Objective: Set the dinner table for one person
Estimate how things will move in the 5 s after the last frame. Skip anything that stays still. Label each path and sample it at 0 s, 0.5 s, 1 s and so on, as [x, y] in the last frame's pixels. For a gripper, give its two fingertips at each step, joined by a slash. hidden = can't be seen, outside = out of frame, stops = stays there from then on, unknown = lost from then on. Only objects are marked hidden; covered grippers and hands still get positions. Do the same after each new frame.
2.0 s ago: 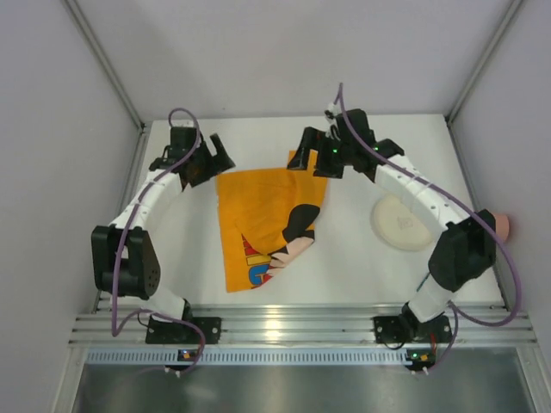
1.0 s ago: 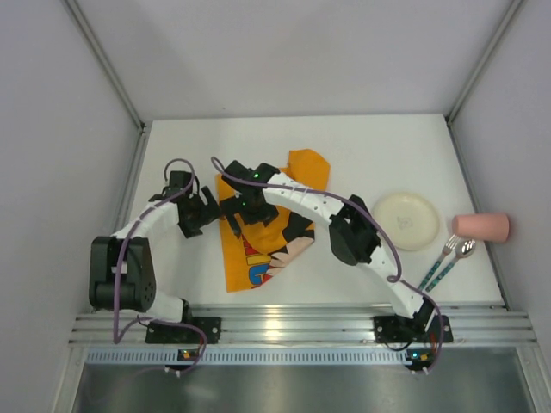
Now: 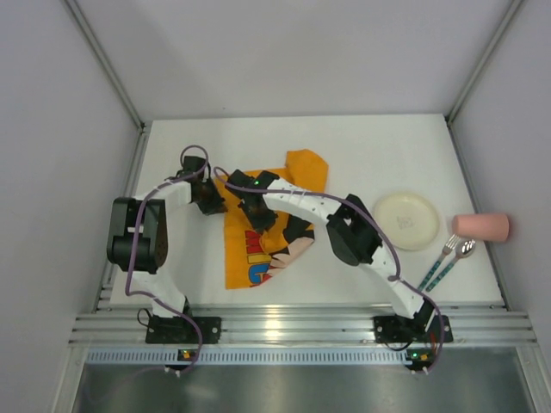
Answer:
orange Mickey Mouse placemat: [266, 214] [266, 213] [267, 213] [269, 212] [272, 212] [270, 213] [263, 211] [269, 222] [264, 226] [265, 226] [271, 221]
robot's left gripper: [225, 210]/[225, 210] [224, 206]/[224, 206] [227, 206]/[227, 206] [231, 205]/[231, 205] [234, 202]/[234, 202] [233, 200]/[233, 200] [192, 200]/[192, 200] [184, 209]/[184, 209] [165, 193]/[188, 177] [176, 218]/[198, 201] [184, 232]/[206, 216]
robot's right gripper: [262, 232]/[266, 230] [262, 215]/[286, 205] [234, 231]/[246, 224] [246, 230]/[253, 226] [252, 226]/[253, 226] [302, 186]/[303, 186] [366, 223]/[366, 223] [361, 256]/[366, 256] [338, 229]/[368, 228] [302, 199]/[303, 199] [321, 186]/[321, 186]

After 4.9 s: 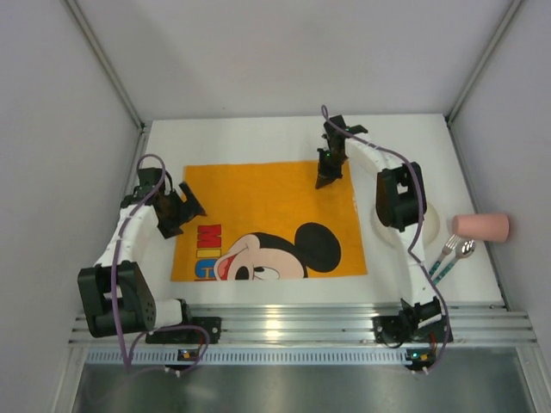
orange Mickey Mouse placemat: [269, 222] [279, 215] [281, 207] stops
cream plate: [405, 221] [405, 221] [407, 221] [407, 221] [407, 221] [407, 221] [407, 221] [403, 211] [328, 148] [278, 195] [276, 206]
robot's left gripper: [183, 231]/[205, 214] [201, 235]/[224, 222] [204, 224]/[226, 212] [206, 207]/[230, 194] [262, 205]/[290, 200] [271, 221]/[298, 217] [264, 226]/[291, 222] [264, 227]/[291, 224] [236, 196]/[266, 192] [190, 198]/[220, 187] [188, 211]/[219, 200]
robot's right gripper: [318, 187]/[318, 187] [328, 182]/[329, 182] [338, 169]/[338, 169] [329, 152]/[349, 163] [411, 194]/[436, 215] [420, 221]/[440, 244] [420, 233]/[434, 247] [425, 230]/[426, 231] [365, 155]/[366, 156] [304, 203]/[305, 203] [292, 202]/[315, 207]

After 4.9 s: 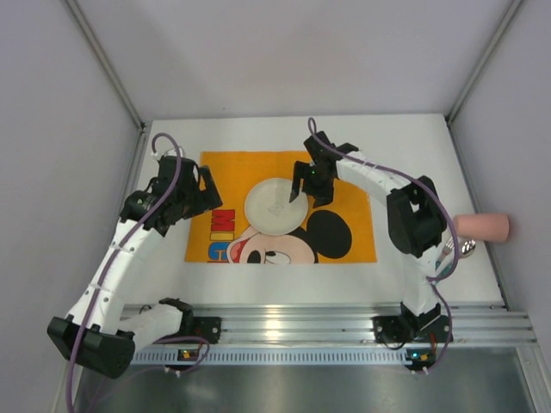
spoon with teal handle: [452, 263] [452, 263] [452, 263] [451, 263] [448, 262] [436, 217] [431, 200] [433, 201] [411, 203] [388, 204] [385, 210]
pink cup: [481, 227] [481, 227] [481, 227] [481, 227] [480, 206] [482, 203] stops
robot's left gripper: [186, 211]/[217, 200] [209, 205]/[237, 196] [238, 195]/[266, 190] [237, 199]/[266, 196] [234, 202]/[263, 199] [233, 207]/[262, 202] [231, 216]/[259, 210] [228, 232]/[255, 225] [227, 243]/[253, 235] stops
robot's right gripper: [291, 201]/[313, 206] [390, 158]/[417, 173] [470, 209]/[498, 228] [470, 215]/[493, 237] [456, 223]/[471, 240] [433, 199]/[434, 201] [404, 165]/[425, 180] [451, 190]/[472, 207] [426, 204]/[446, 219] [394, 199]/[411, 213] [396, 198]/[414, 209]

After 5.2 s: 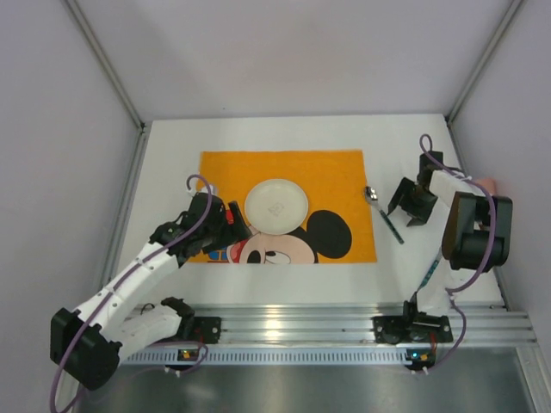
spoon with teal handle: [383, 213] [379, 215] [386, 216] [346, 191] [323, 201] [319, 204] stops
fork with teal handle: [436, 262] [436, 262] [436, 262] hidden [436, 262] [436, 262] [436, 262] [436, 262] [425, 255] [375, 204] [356, 189]
robot's left gripper: [224, 243]/[250, 233] [224, 245]/[249, 236] [222, 245]/[248, 235] [220, 240]/[247, 231] [215, 230]/[244, 221] [208, 233]/[237, 225] [229, 230]/[257, 224] [239, 222]/[266, 217] [228, 226]/[256, 219] [271, 198]/[297, 198] [319, 211]/[343, 217]
robot's right gripper: [389, 214]/[407, 225] [375, 220]/[394, 228] [385, 230]/[389, 231] [362, 204]/[363, 204] [319, 216]/[320, 216] [314, 215]/[338, 216] [413, 231]/[439, 251] [440, 254]/[457, 273] [436, 261]/[437, 262] [373, 194]/[373, 195] [355, 186]/[356, 187]

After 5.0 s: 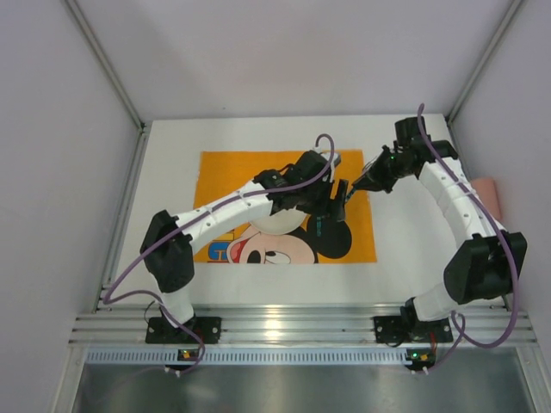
fork with teal handle: [355, 188] [347, 191] [290, 198] [237, 204] [235, 214] stops
pink cup: [483, 201] [483, 201] [483, 201] [483, 201] [483, 201] [483, 201] [483, 201] [483, 201] [485, 201] hidden [382, 141]
robot's left gripper: [320, 210]/[344, 216] [342, 211]/[343, 211] [251, 205]/[253, 205] [235, 217]/[236, 216] [228, 234]/[237, 226] [221, 230]/[237, 220] [226, 217]/[241, 206] [229, 220]/[243, 210] [233, 223]/[246, 213] [233, 222]/[246, 213] [228, 218]/[243, 209]
robot's right gripper: [355, 186]/[356, 187] [350, 188]/[351, 189] [340, 168]/[359, 192] [342, 177]/[361, 200] [355, 176]/[376, 199] [440, 140]/[464, 163] [461, 166]/[484, 184] [471, 174]/[492, 189] [472, 192]/[491, 204] [495, 195]/[496, 196] [389, 142]/[390, 142]

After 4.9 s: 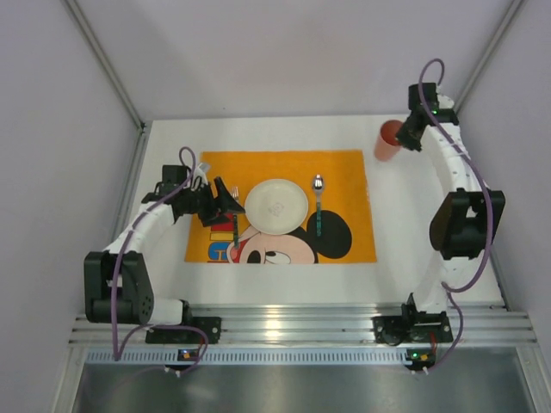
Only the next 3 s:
pink cup: [389, 140] [334, 147] [337, 145] [343, 162] stops
robot's left gripper: [230, 219]/[244, 210] [213, 212]/[232, 204] [212, 216]/[231, 208] [214, 216]/[232, 207] [211, 216]/[230, 207] [182, 203]/[204, 196] [183, 209]/[208, 206]
robot's right gripper: [406, 145]/[407, 146] [346, 150]/[347, 151] [350, 146]/[351, 146] [349, 162]/[360, 165] [347, 142]/[378, 149] [358, 203]/[388, 204] [363, 214]/[394, 209]

